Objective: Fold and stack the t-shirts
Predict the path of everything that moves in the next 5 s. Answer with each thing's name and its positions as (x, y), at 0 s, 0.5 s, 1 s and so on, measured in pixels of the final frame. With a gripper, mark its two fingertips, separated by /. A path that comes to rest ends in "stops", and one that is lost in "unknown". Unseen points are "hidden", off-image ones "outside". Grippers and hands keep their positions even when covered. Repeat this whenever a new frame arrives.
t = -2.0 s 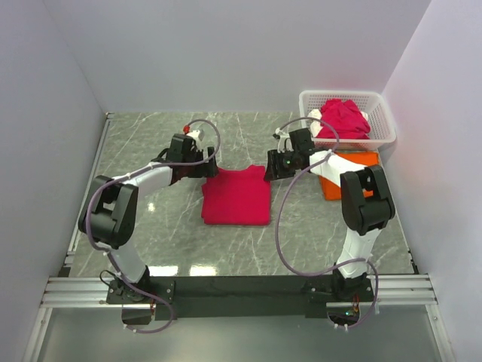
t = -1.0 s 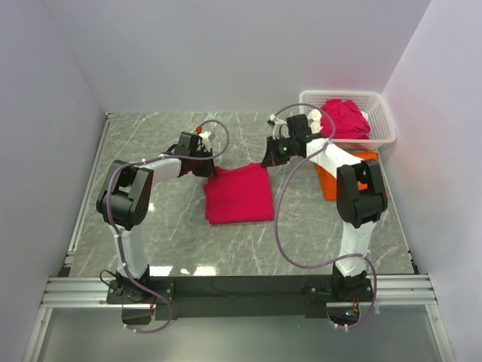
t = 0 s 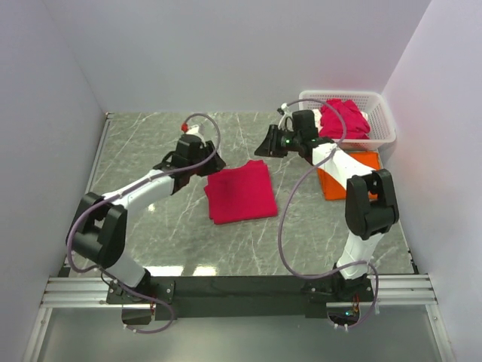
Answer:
folded red t-shirt: (241, 192) (238, 190) (233, 187) (233, 187) (232, 184) (231, 184) (232, 185) (232, 185) (232, 185) (232, 185) (236, 187)
robot's left gripper: (216, 166)/(224, 164) (216, 169)/(216, 169) (205, 166)/(221, 159) (216, 208)/(218, 207) (216, 204)/(216, 204) (206, 204)/(206, 204) (198, 202)/(216, 197) (252, 202)/(265, 211) (253, 206)/(263, 217) (258, 212)/(258, 212) (258, 206)/(258, 206)
robot's right gripper: (255, 153)/(257, 154) (254, 168)/(254, 168) (253, 158)/(254, 159) (225, 203)/(225, 203) (237, 205)/(237, 205) (252, 200)/(252, 200) (266, 189)/(270, 190) (295, 193)/(315, 201) (300, 199)/(318, 209) (288, 192)/(301, 203) (259, 187)/(268, 200)

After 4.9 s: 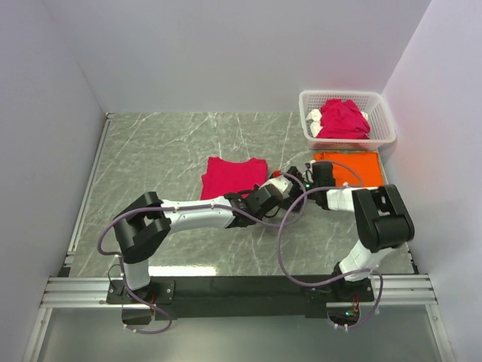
folded red t-shirt: (233, 186) (245, 188) (256, 190) (300, 184) (327, 180) (335, 177) (340, 177) (346, 177) (352, 177) (355, 176) (355, 176)
robot's left gripper: (257, 205)/(257, 205) (261, 210)/(261, 210) (244, 194)/(268, 203) (154, 180)/(178, 171) (147, 186)/(170, 175) (149, 186)/(171, 176) (151, 188)/(173, 177) (152, 189)/(174, 179) (152, 189)/(174, 179) (152, 189)/(174, 179) (134, 182)/(157, 169)
robot's right gripper: (267, 190)/(276, 203) (240, 185)/(249, 194) (270, 190)/(270, 190) (318, 177)/(318, 177) (345, 169)/(345, 169) (349, 163)/(350, 163) (365, 169)/(365, 169) (369, 176)/(369, 176) (374, 176)/(388, 182) (378, 159)/(388, 167) (386, 142)/(401, 158)

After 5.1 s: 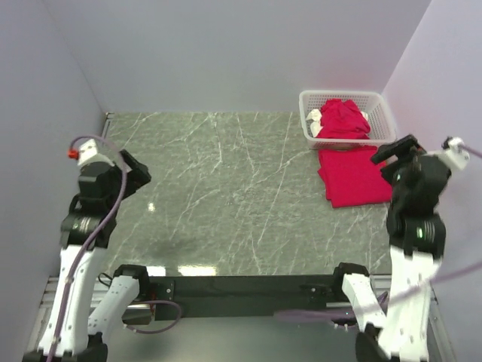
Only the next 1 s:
robot's left gripper: (121, 181)/(145, 167) (80, 215)/(102, 195) (80, 222)/(98, 203)
robot's right gripper: (384, 146)/(402, 164) (394, 207)/(416, 221) (376, 199)/(400, 210)

